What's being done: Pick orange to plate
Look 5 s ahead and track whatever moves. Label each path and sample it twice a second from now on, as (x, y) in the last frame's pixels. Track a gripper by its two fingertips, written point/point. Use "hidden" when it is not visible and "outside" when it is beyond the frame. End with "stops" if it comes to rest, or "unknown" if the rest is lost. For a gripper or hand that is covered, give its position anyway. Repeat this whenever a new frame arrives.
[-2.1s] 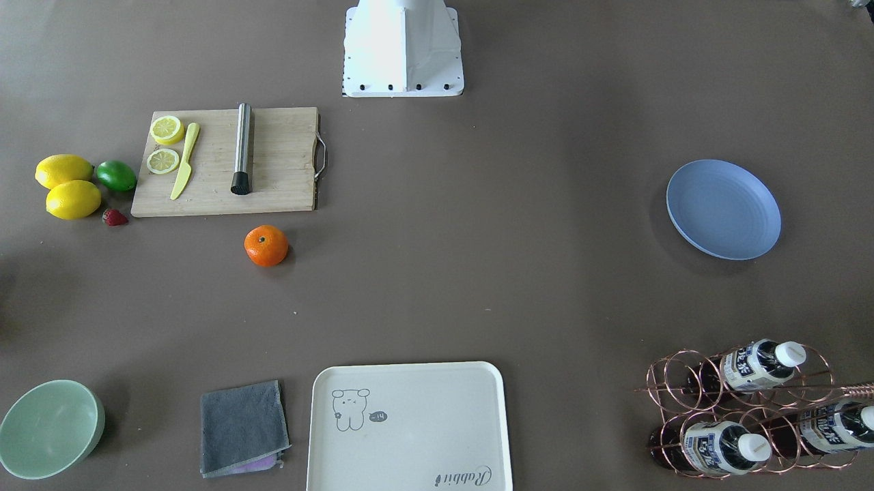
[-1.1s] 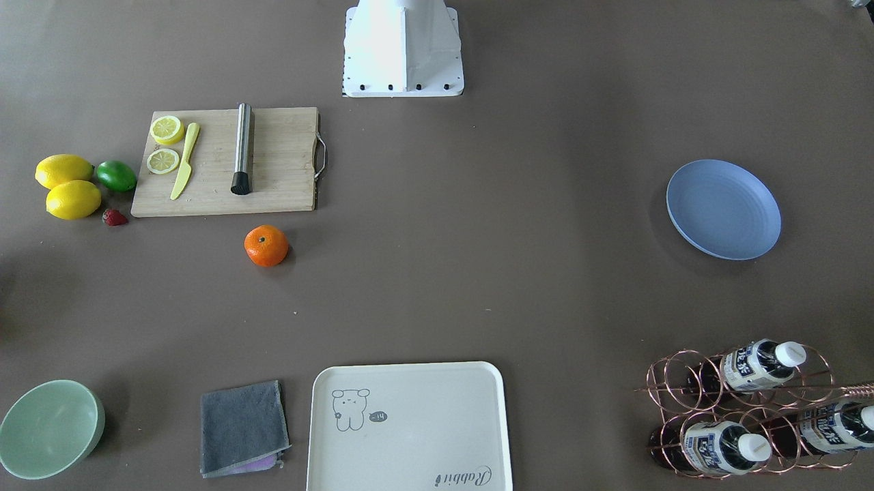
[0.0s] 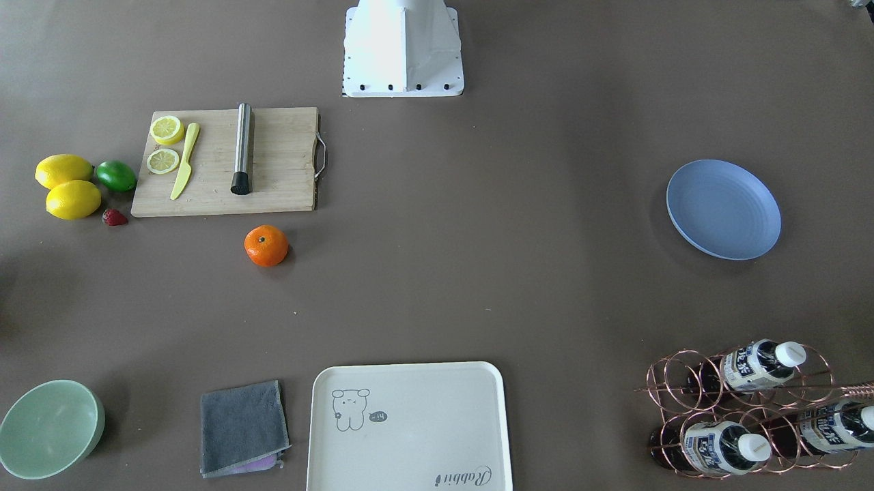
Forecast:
blue plate: (724, 209) (724, 209) (724, 209) (724, 209) (724, 209) (724, 209) (722, 208) (720, 206) (637, 207) (541, 208) (445, 209)
robot's left gripper: outside outside outside/(835, 155) (830, 190)/(787, 187) (811, 211)/(772, 209) (795, 213)/(763, 211) (780, 212)/(755, 210) (765, 209)/(758, 209) (731, 203)/(727, 202) (614, 195)/(612, 195) (497, 194)/(495, 195)
robot's right gripper: outside outside outside outside outside outside outside outside outside (46, 200)/outside (186, 208)/(131, 214)

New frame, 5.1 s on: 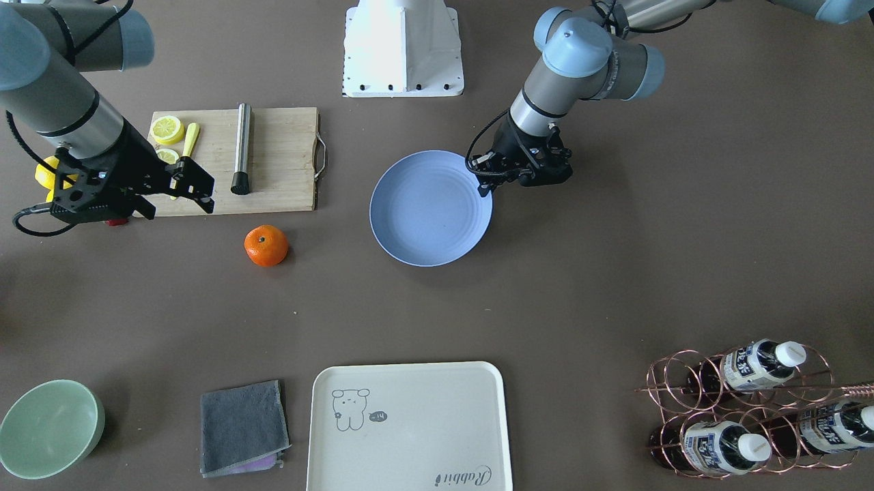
orange: (266, 245) (267, 246) (267, 247) (288, 240) (325, 227) (362, 213) (379, 201) (394, 190) stops
blue plate: (430, 209) (418, 204) (406, 199) (400, 198) stops
robot's left gripper: (486, 194)/(484, 194) (457, 185)/(455, 185) (453, 182)/(451, 183) (462, 179)/(439, 182) (495, 187)/(455, 190) (562, 210)/(520, 211) (578, 216)/(536, 216) (578, 216)/(536, 216) (587, 218)/(543, 218) (684, 230)/(637, 227) (837, 216)/(784, 214)
robot's right gripper: (205, 210)/(151, 215) (277, 226)/(227, 231) (289, 242)/(240, 246) (283, 251)/(244, 255) (333, 240)/(294, 244) (402, 202)/(365, 206) (414, 194)/(378, 197) (414, 194)/(378, 197) (420, 188)/(375, 192) (342, 217)/(290, 222) (92, 241)/(33, 253)

